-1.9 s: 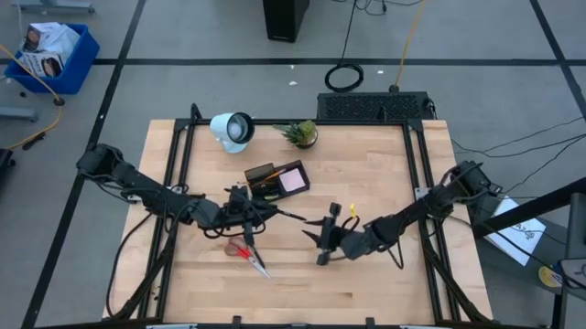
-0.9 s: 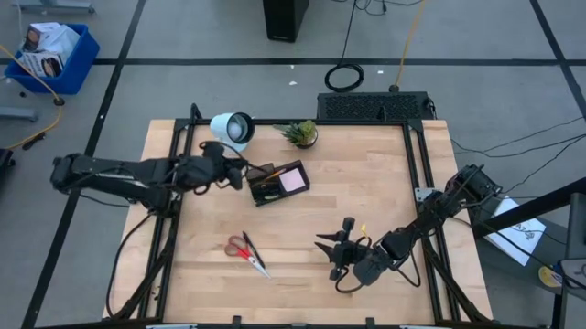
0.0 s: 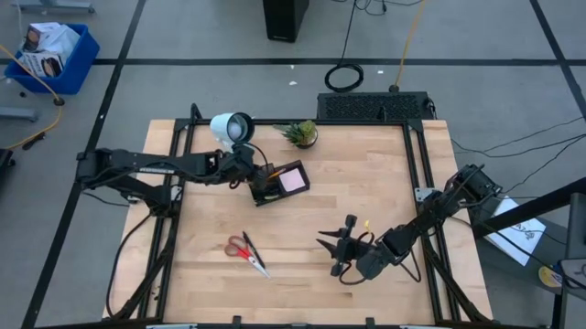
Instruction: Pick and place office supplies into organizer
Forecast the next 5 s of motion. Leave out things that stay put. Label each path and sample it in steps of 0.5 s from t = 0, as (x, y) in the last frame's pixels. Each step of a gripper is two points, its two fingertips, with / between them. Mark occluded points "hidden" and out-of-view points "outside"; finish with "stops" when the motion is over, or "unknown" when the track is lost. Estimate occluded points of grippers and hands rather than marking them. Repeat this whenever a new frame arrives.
robot's left gripper: (259, 167)/(261, 168) (261, 167)/(268, 172) (259, 165)/(268, 172) (261, 186)/(266, 198) (254, 223)/(253, 238) (239, 243)/(236, 259) (234, 248)/(232, 264) (233, 246)/(231, 261) (234, 245)/(233, 260) (235, 248)/(235, 255) (235, 250)/(235, 251)

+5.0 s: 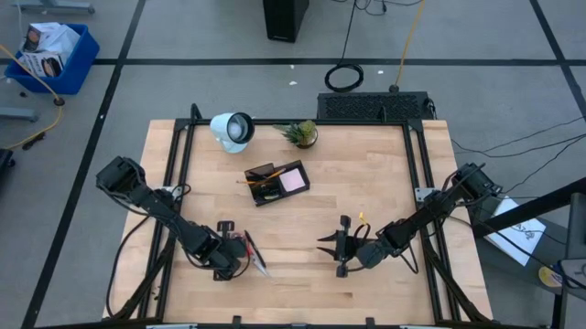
red-handled scissors: (249, 251) (250, 250) (266, 254) (274, 246) (279, 242) (283, 237) (282, 237) (283, 237) (284, 233) (278, 216) (271, 195)
robot's left gripper: (235, 250)/(235, 251) (237, 250)/(237, 251) (254, 250)/(254, 251) (263, 241)/(263, 242) (267, 235)/(267, 235) (272, 233)/(272, 233) (272, 234)/(272, 234) (272, 232)/(272, 235) (269, 231)/(269, 234) (259, 216)/(262, 225) (260, 234)/(261, 250)
robot's right gripper: (317, 247)/(317, 241) (307, 242)/(308, 236) (299, 221)/(300, 216) (296, 220)/(296, 214) (292, 222)/(293, 216) (287, 224)/(287, 219) (273, 228)/(274, 223) (274, 228)/(274, 227) (276, 223)/(276, 223) (272, 213)/(272, 212) (272, 191)/(272, 189)

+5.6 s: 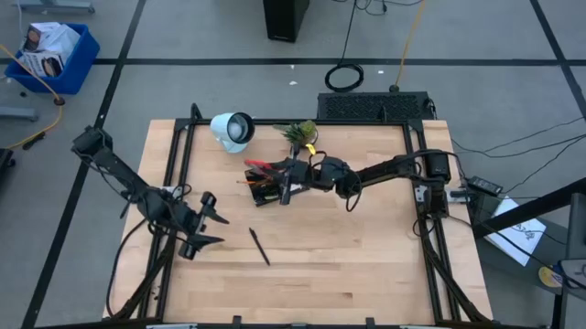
robot's right gripper: (261, 166)/(261, 164) (257, 152)/(257, 150) (255, 154)/(255, 151) (250, 170)/(253, 161) (247, 218)/(247, 209) (263, 248)/(267, 238) (272, 246)/(278, 237) (262, 261)/(266, 252) (262, 260)/(266, 252) (266, 254)/(270, 247) (263, 247)/(264, 245)

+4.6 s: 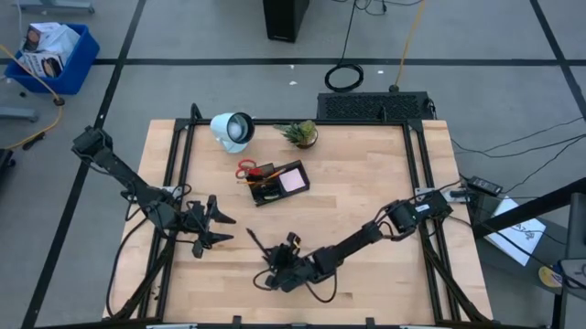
black pen: (259, 244) (246, 244) (252, 231) (257, 218) (254, 218) (250, 218) (251, 215) (254, 203) (257, 182) (259, 167) (260, 167)
robot's left gripper: (237, 223)/(233, 237) (237, 223)/(233, 237) (236, 219)/(233, 231) (233, 206)/(231, 216) (237, 200)/(236, 208) (242, 205)/(242, 213) (242, 208)/(242, 210) (242, 203)/(242, 205) (248, 180)/(248, 182) (253, 161)/(254, 163) (252, 158)/(253, 159)
robot's right gripper: (267, 252)/(270, 246) (262, 246)/(263, 244) (268, 241)/(269, 239) (272, 226)/(273, 224) (266, 225)/(267, 223) (259, 221)/(260, 220) (259, 220)/(260, 218) (275, 216)/(278, 212) (294, 236)/(297, 232) (302, 243)/(305, 239) (302, 244)/(305, 240)

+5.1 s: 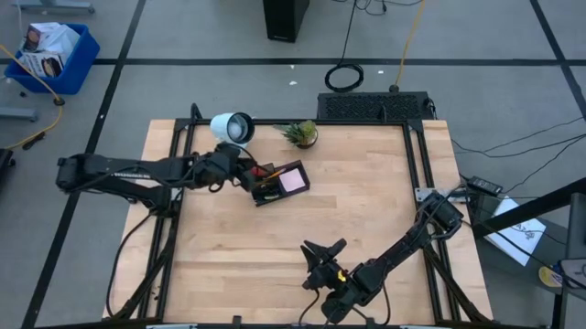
robot's left gripper: (255, 160)/(256, 161) (264, 165)/(266, 168) (264, 185)/(265, 190) (248, 228)/(247, 234) (237, 213)/(236, 219) (239, 202)/(238, 207) (239, 193)/(238, 198) (228, 189)/(227, 194) stops
robot's right gripper: (302, 244)/(305, 240) (301, 243)/(304, 239) (298, 256)/(300, 252) (299, 270)/(298, 265) (335, 230)/(335, 224) (351, 207)/(351, 202) (356, 199)/(357, 194) (361, 199)/(362, 194) stops

